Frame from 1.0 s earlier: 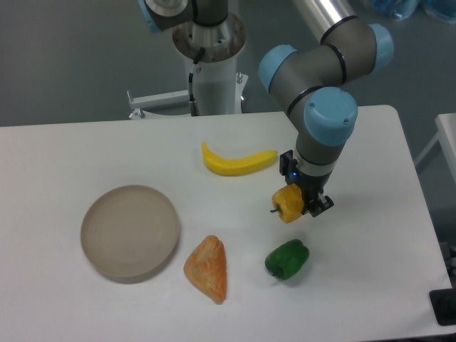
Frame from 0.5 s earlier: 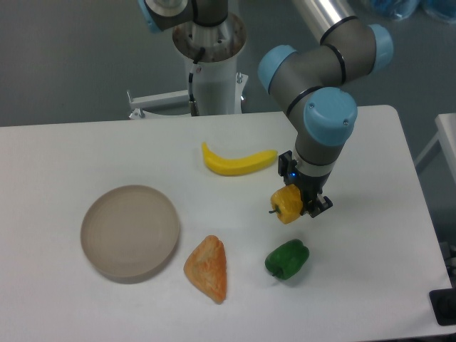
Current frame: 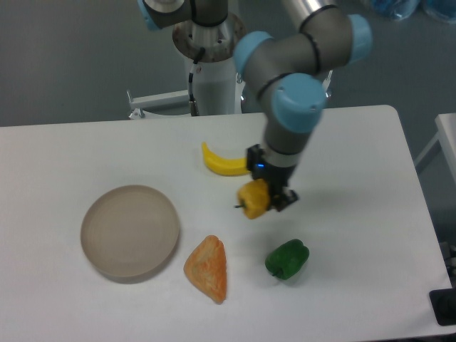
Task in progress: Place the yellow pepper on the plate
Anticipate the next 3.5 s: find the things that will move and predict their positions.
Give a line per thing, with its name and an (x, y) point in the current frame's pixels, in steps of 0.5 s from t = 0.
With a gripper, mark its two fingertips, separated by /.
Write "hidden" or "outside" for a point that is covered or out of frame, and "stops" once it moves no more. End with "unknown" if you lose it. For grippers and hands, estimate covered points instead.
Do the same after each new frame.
yellow pepper: (257, 198) (176, 197) (144, 214) (130, 223) (123, 227) stops
gripper: (271, 200)/(270, 197) (190, 194)/(189, 191) (141, 220)/(139, 217) (139, 230)/(120, 208) (171, 239)/(144, 213) (246, 224)/(216, 198) (304, 214)/(277, 184) (315, 208)/(289, 178)

